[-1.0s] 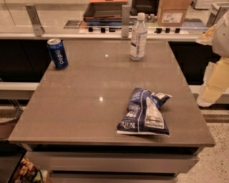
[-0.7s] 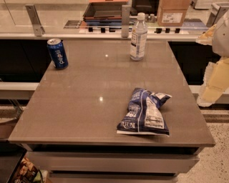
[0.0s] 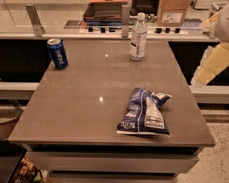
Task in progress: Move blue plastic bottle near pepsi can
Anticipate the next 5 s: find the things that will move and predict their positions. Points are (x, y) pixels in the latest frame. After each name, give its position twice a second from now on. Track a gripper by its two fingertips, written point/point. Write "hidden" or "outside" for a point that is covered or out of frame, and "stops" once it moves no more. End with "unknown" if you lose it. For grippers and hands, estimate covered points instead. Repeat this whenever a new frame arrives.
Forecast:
robot gripper: (195, 85)/(200, 26) (181, 73)/(194, 22) (166, 61)/(188, 18) (154, 52)/(182, 14) (147, 49)/(175, 14) (143, 45)/(171, 14) (139, 41)/(167, 14) (133, 41)/(159, 19) (126, 41)/(152, 23) (123, 39)/(143, 25) (124, 37)/(137, 27)

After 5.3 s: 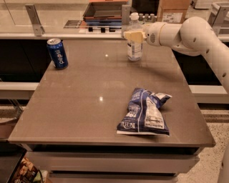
clear plastic water bottle: (135, 39) (130, 37) (126, 34) (120, 32) (108, 34) (97, 38) (88, 44) (81, 47) (79, 48) (78, 49) (77, 49)
robot gripper: (125, 35)/(132, 29) (121, 33)/(128, 27) (117, 31)/(124, 25) (111, 29)/(118, 23) (99, 31)/(107, 24) (87, 35)/(95, 28) (77, 41)/(85, 34) (70, 44)/(78, 37) (68, 45)/(76, 38) (66, 45)/(74, 38) (65, 46)/(73, 38)

